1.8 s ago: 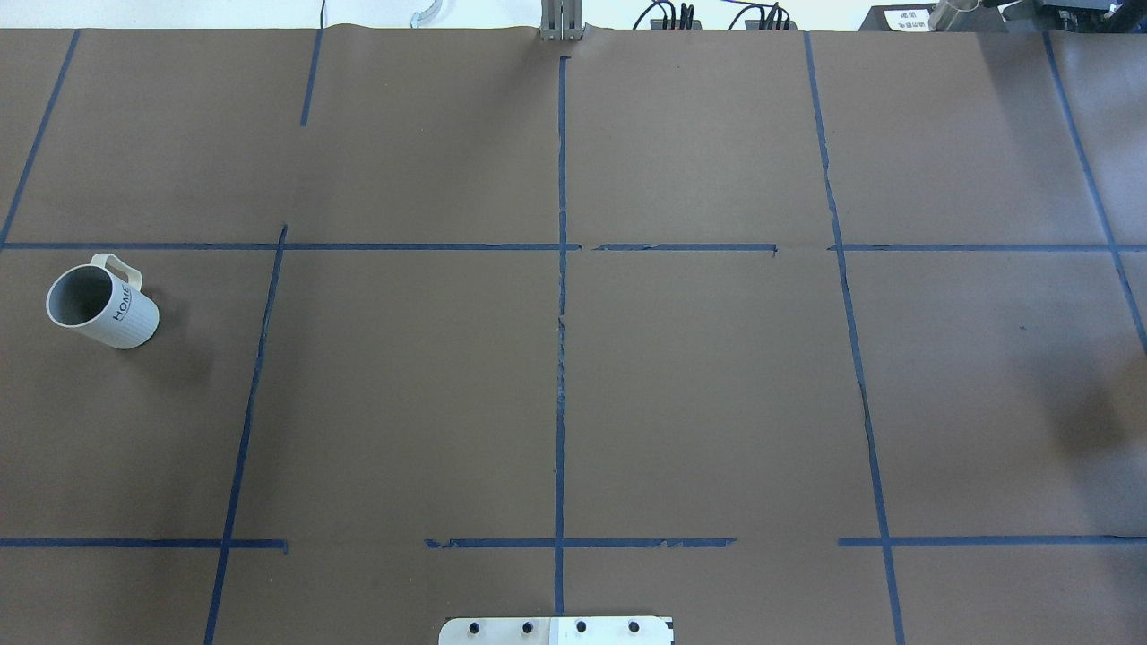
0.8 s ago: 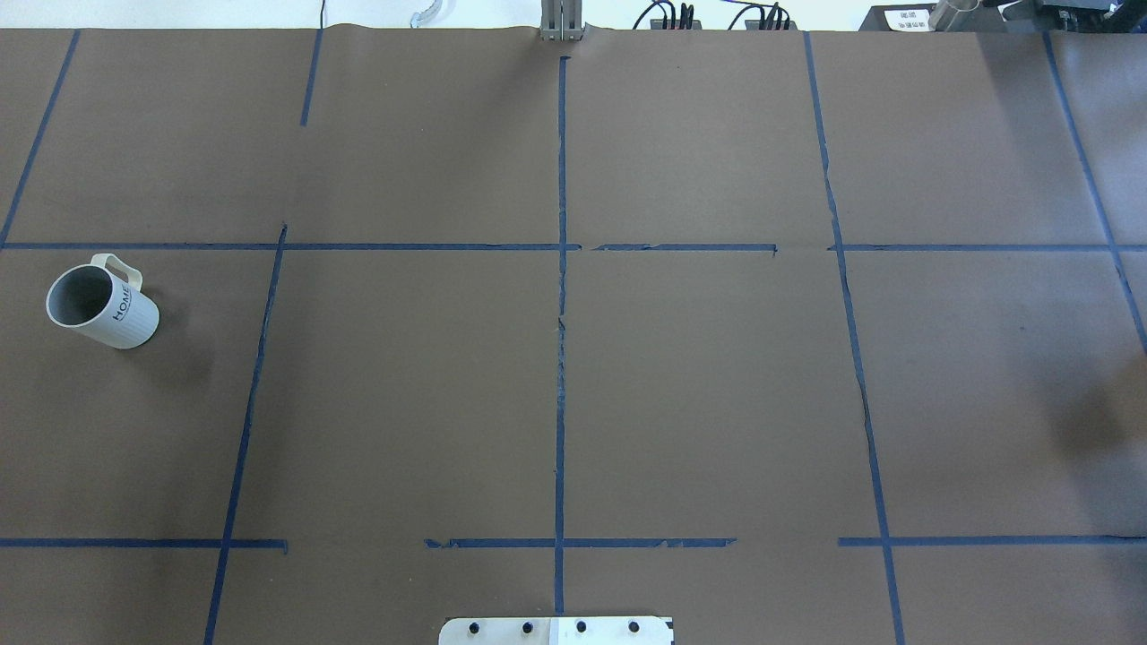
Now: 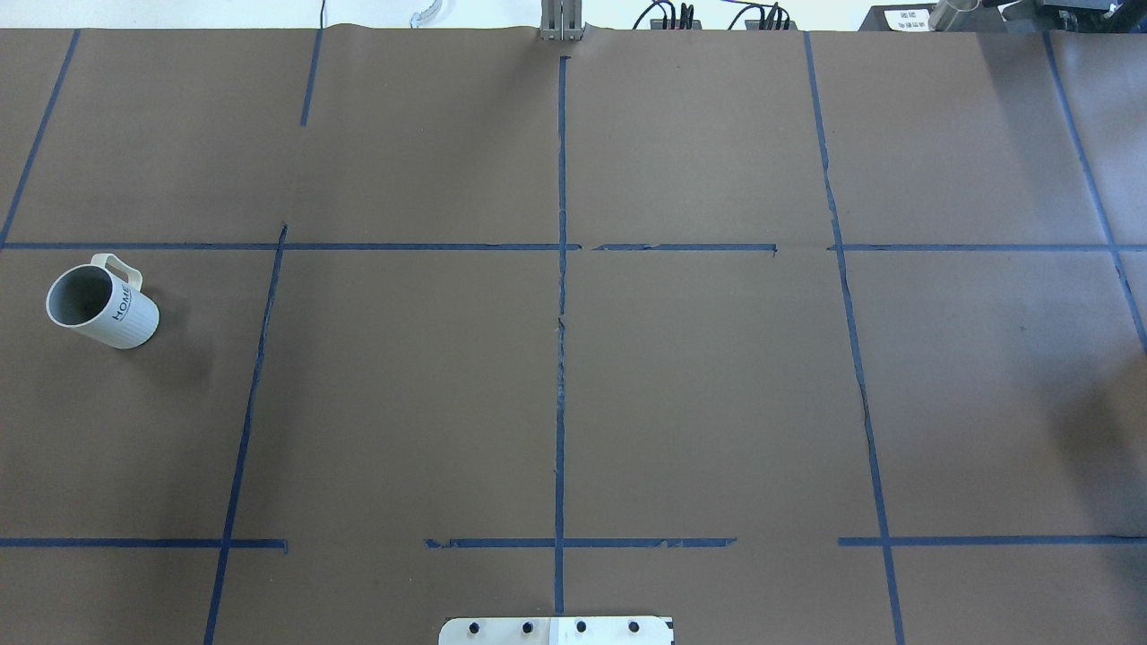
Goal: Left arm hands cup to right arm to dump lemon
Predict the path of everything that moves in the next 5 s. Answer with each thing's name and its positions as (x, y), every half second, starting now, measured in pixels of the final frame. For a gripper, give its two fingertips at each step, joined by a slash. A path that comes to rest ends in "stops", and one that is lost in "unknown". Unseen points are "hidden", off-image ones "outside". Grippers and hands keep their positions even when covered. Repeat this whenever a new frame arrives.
white mug: (104, 305) (104, 305) (104, 305) (104, 305) (104, 305) (108, 302) (122, 288) (205, 208) (350, 192) (470, 166) (537, 138)
yellow lemon: hidden hidden hidden hidden hidden hidden hidden hidden hidden (471, 175) (537, 145)
robot's left gripper: outside outside outside outside/(3, 291) outside/(61, 297) (10, 312)/(66, 308) (63, 292)/(66, 292) (148, 214)/(151, 213) (294, 197)/(297, 195) (437, 183)/(441, 181) (504, 153)/(507, 151)
robot's right gripper: outside outside outside outside outside outside outside (1065, 305)/(1120, 287) (928, 259)/(980, 238) (791, 233)/(850, 203) (648, 279)/(713, 245)

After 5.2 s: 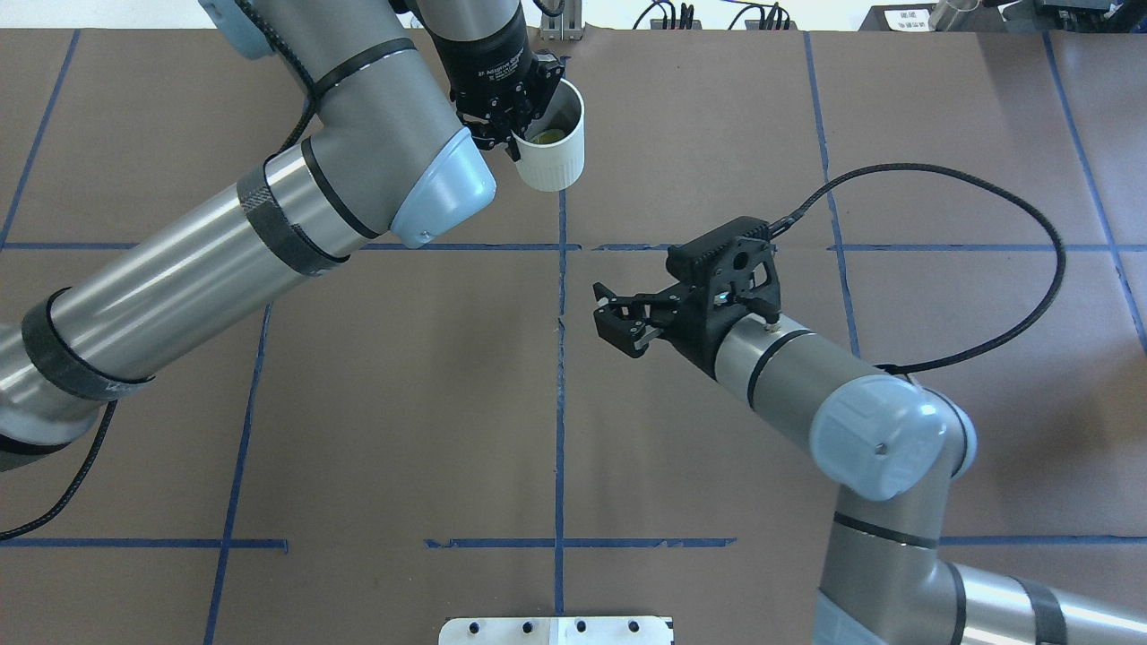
white mug: (548, 136) (563, 172) (575, 203) (587, 234) (579, 244) (590, 258) (595, 263) (668, 271) (746, 280) (851, 290) (1093, 314)
yellow lemon: (550, 142) (563, 177) (575, 208) (587, 237) (577, 246) (588, 264) (593, 270) (665, 280) (743, 289) (808, 297) hidden
robot's left gripper: (511, 155)/(515, 153) (524, 192)/(528, 190) (548, 233)/(552, 231) (550, 254)/(554, 252) (538, 267)/(542, 264) (549, 282)/(553, 280) (554, 290)/(557, 288) (547, 295)/(568, 283) (498, 269)/(580, 218) (458, 261)/(538, 211) (434, 267)/(511, 219)
robot's right gripper: (602, 290)/(669, 255) (569, 282)/(644, 252) (558, 273)/(633, 246) (554, 275)/(628, 248) (552, 281)/(626, 253) (550, 288)/(625, 261) (554, 291)/(627, 264) (558, 294)/(623, 270) (590, 304)/(653, 281) (804, 309)/(866, 291) (1077, 322)/(1126, 312)

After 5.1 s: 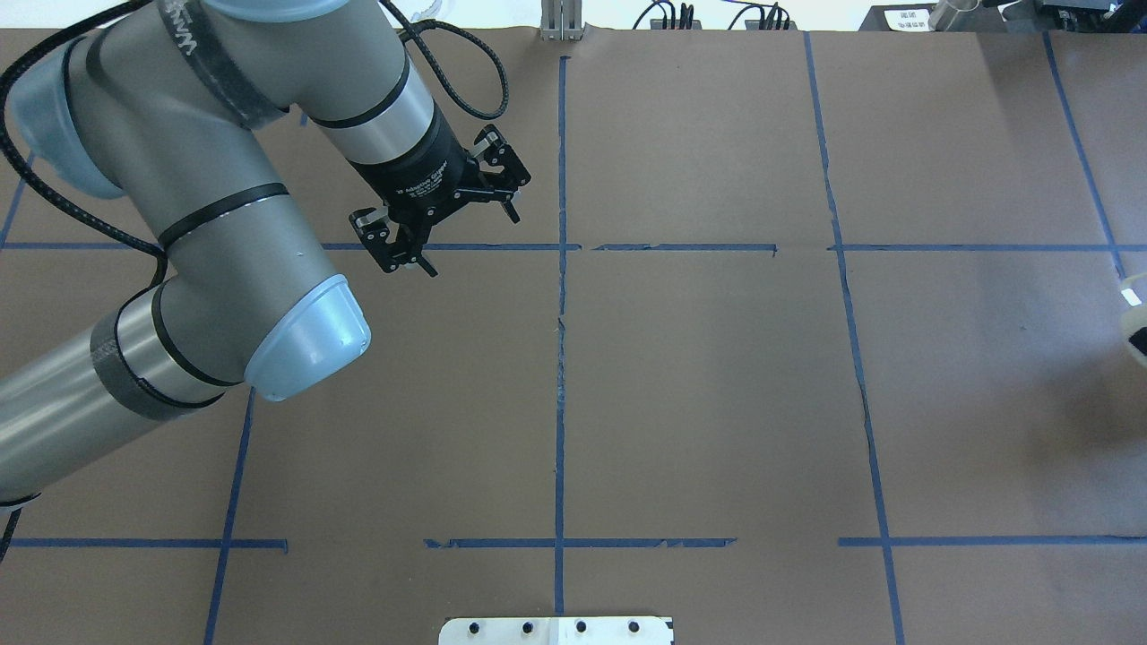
white mug: (1145, 319) hidden hidden hidden hidden hidden hidden hidden hidden (1068, 147) (939, 170)
robot's right gripper: (1131, 327)/outside outside outside outside outside outside outside outside outside (1106, 138)/(1080, 187) (887, 170)/(917, 192)

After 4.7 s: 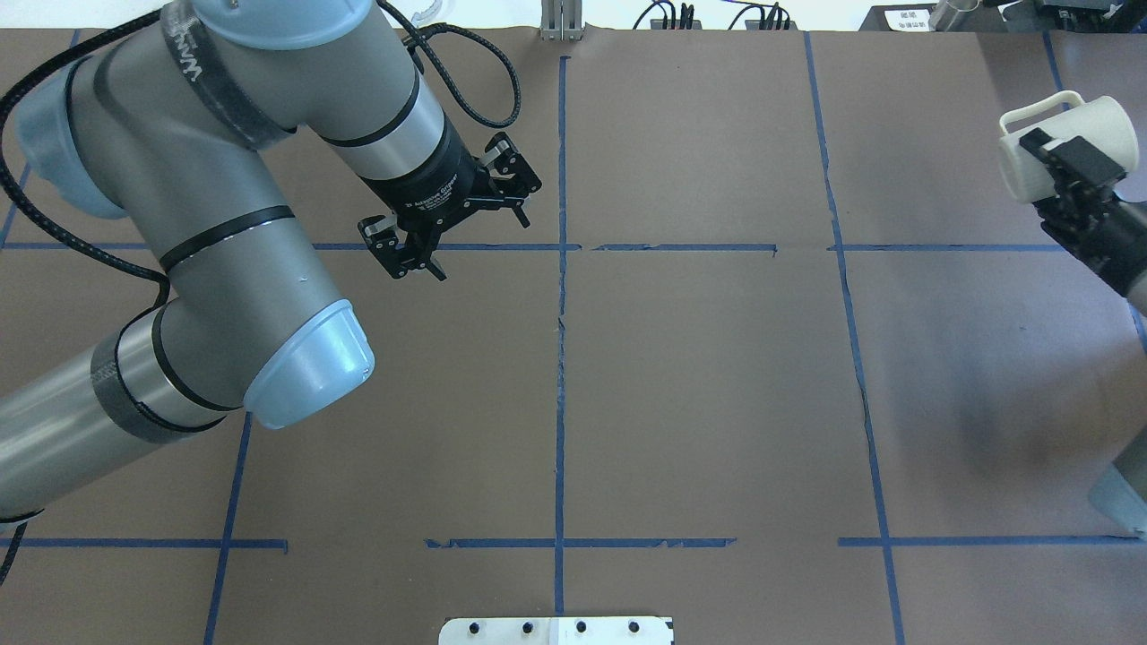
white mug: (1068, 147) (856, 184) (686, 243) (602, 261) (586, 267) (582, 267) (578, 258) (573, 249) (528, 247) (371, 267) (214, 287)
robot's left gripper: (439, 271)/(516, 224) (455, 262)/(534, 214) (494, 241)/(574, 193) (510, 261)/(587, 217) (509, 282)/(582, 243) (520, 285)/(570, 258) (540, 276)/(552, 270) (541, 275)/(545, 273) (501, 252)/(505, 250) (339, 286)/(343, 285) (153, 288)/(157, 288)
robot's right gripper: (1025, 137)/(1022, 178) (795, 202)/(839, 211) (637, 265)/(695, 260) (567, 280)/(632, 269) (554, 282)/(620, 270) (550, 279)/(617, 267) (549, 281)/(616, 269) (561, 330)/(631, 314) (566, 337)/(634, 318) (607, 268)/(677, 247) (744, 225)/(811, 203)

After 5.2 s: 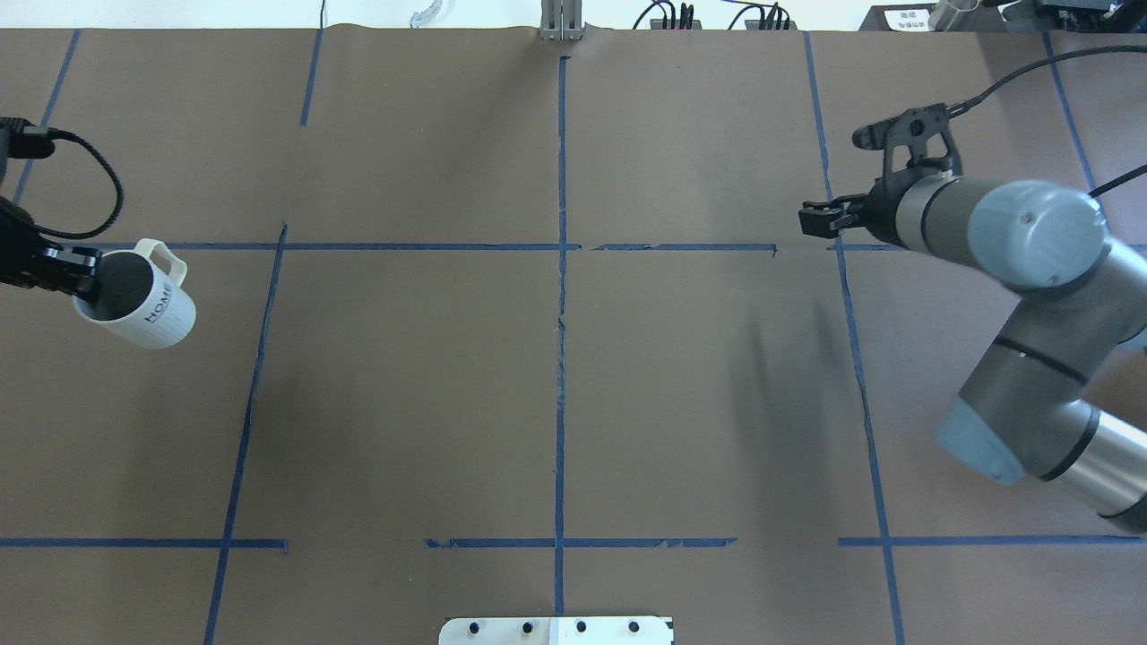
white mug: (136, 297) (83, 328) (71, 338) (82, 330) stops
robot's left gripper: (73, 289)/(77, 289) (12, 319)/(15, 319) outside/(1, 334) (10, 329)/(14, 328) (7, 318)/(41, 315) outside/(6, 263) outside outside outside outside outside
robot's right gripper: (807, 210)/(873, 188) (917, 222)/(984, 211) (966, 231)/(1032, 221) (969, 231)/(1035, 222) (975, 229)/(1040, 220) (1050, 208)/(1119, 204) outside outside outside stops

